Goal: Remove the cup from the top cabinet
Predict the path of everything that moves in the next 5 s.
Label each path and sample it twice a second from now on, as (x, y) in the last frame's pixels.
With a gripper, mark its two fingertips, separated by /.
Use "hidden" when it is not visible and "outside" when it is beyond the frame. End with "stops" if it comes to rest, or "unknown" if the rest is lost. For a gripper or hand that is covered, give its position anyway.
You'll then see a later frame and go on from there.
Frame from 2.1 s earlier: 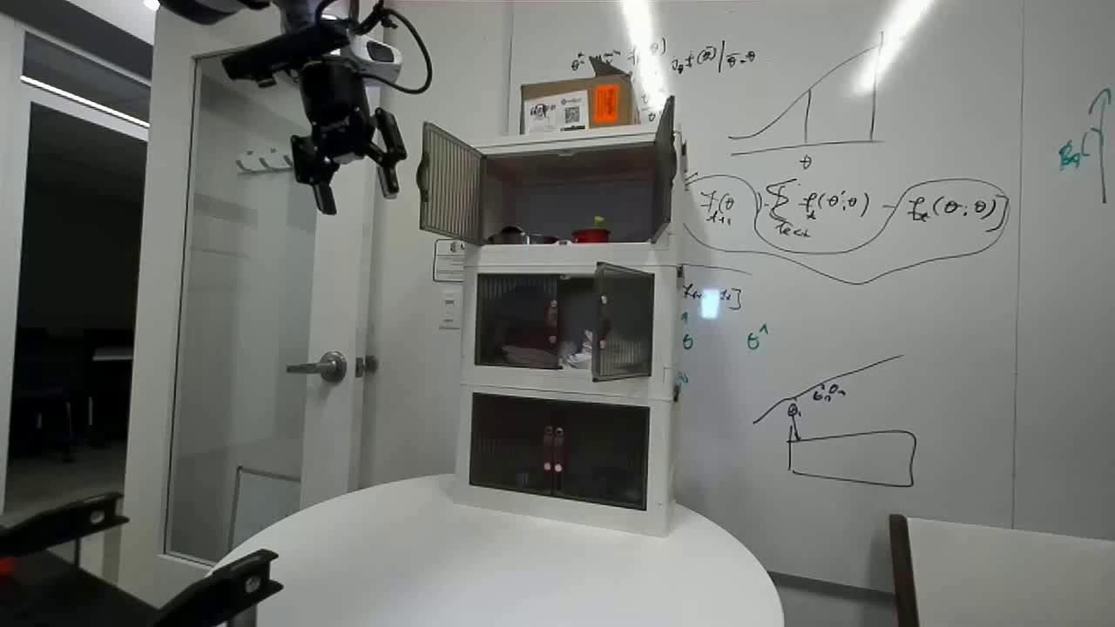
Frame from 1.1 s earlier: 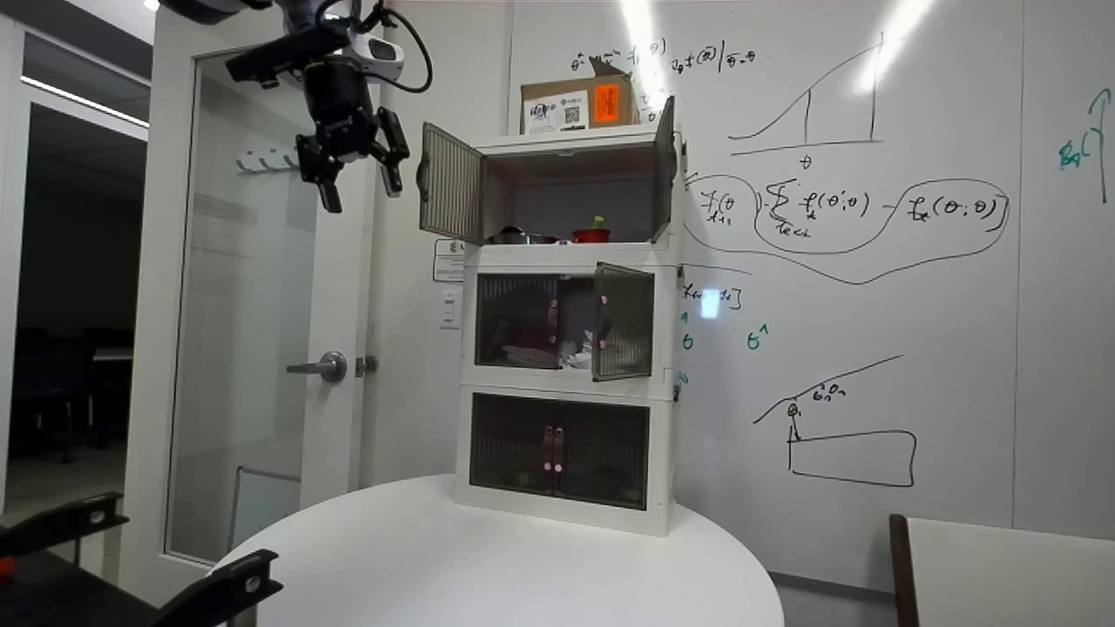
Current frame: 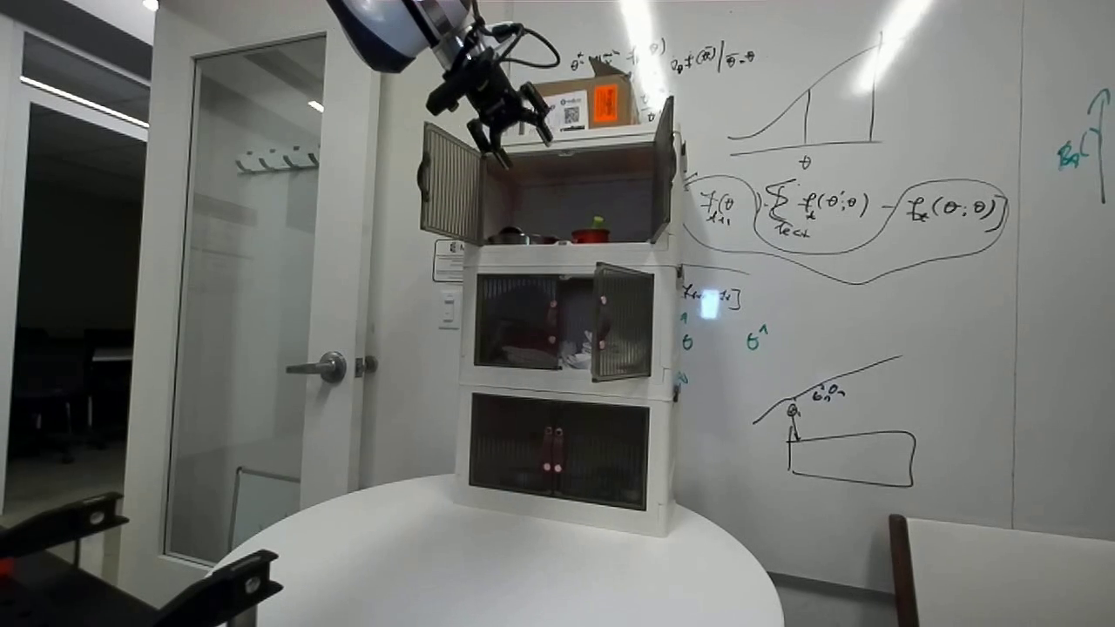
gripper: (549, 145)/(513, 167) (564, 178)/(531, 194) (582, 199)/(550, 214) (587, 207)/(556, 221) (594, 207)/(563, 221) (597, 211)/(568, 221) (590, 224)/(561, 232) (590, 224)/(561, 231) (590, 232)/(561, 238) (589, 236)/(565, 241) (586, 239)/(578, 241)

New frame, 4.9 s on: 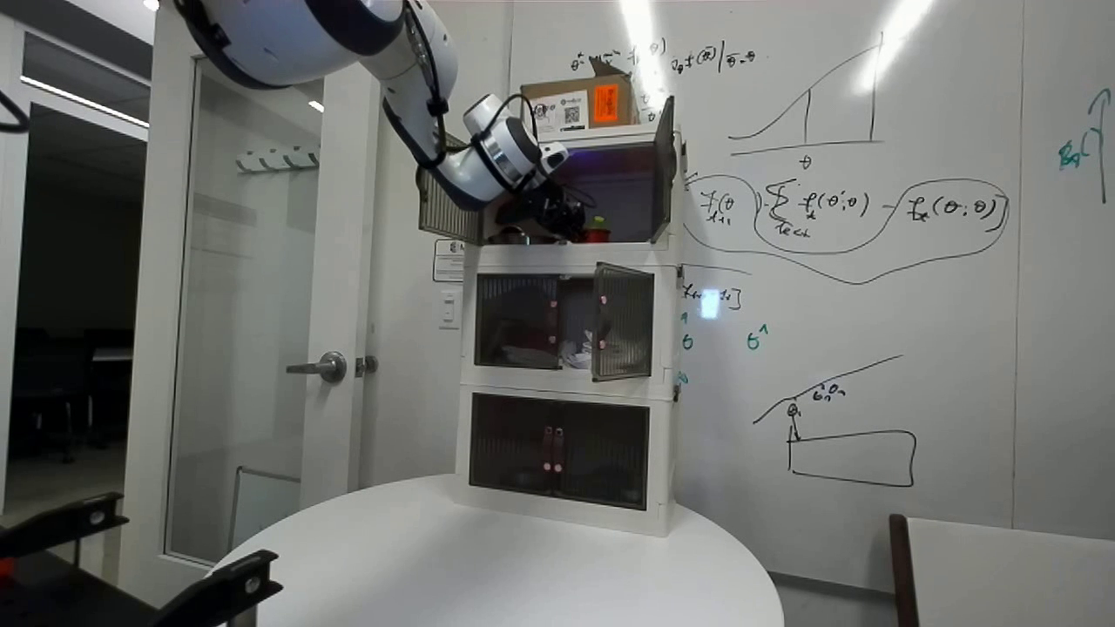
red mug with green item inside: (591, 242) (598, 242) (597, 234) (593, 222) (599, 210) (589, 213) (574, 225) (544, 267) (512, 340) (497, 378) (486, 407)
gripper: (586, 239)/(576, 242) (587, 239)/(582, 241) (586, 229)/(581, 230) (583, 215)/(578, 217) (588, 207)/(584, 210) (575, 199)/(570, 202) (559, 217)/(554, 220) (523, 252)/(518, 255) (496, 330)/(492, 331) (476, 370)/(473, 369) (469, 387)/(466, 386)

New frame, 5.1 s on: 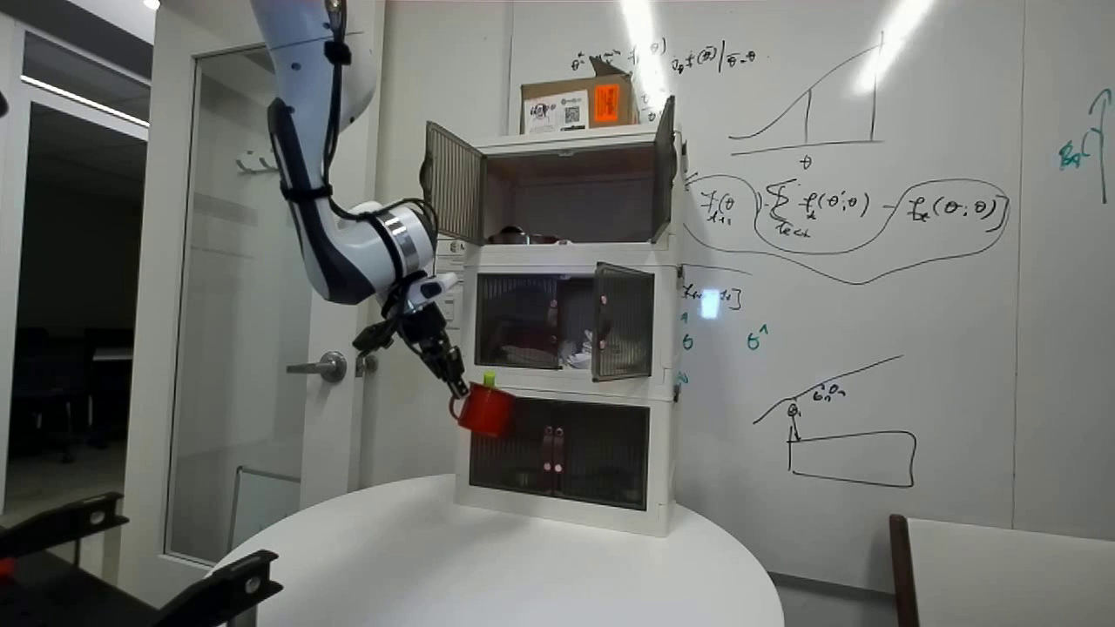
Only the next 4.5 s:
red mug with green item inside: (484, 411) (457, 486) (451, 510) (448, 529) stops
gripper: (465, 396)/(462, 396) (436, 474)/(433, 472) (418, 520)/(416, 518) (421, 520)/(416, 514) (409, 513)/(397, 497) (385, 484)/(364, 473) (408, 382)/(380, 385) (417, 282)/(397, 279) (446, 176)/(429, 204) (440, 115)/(409, 158)

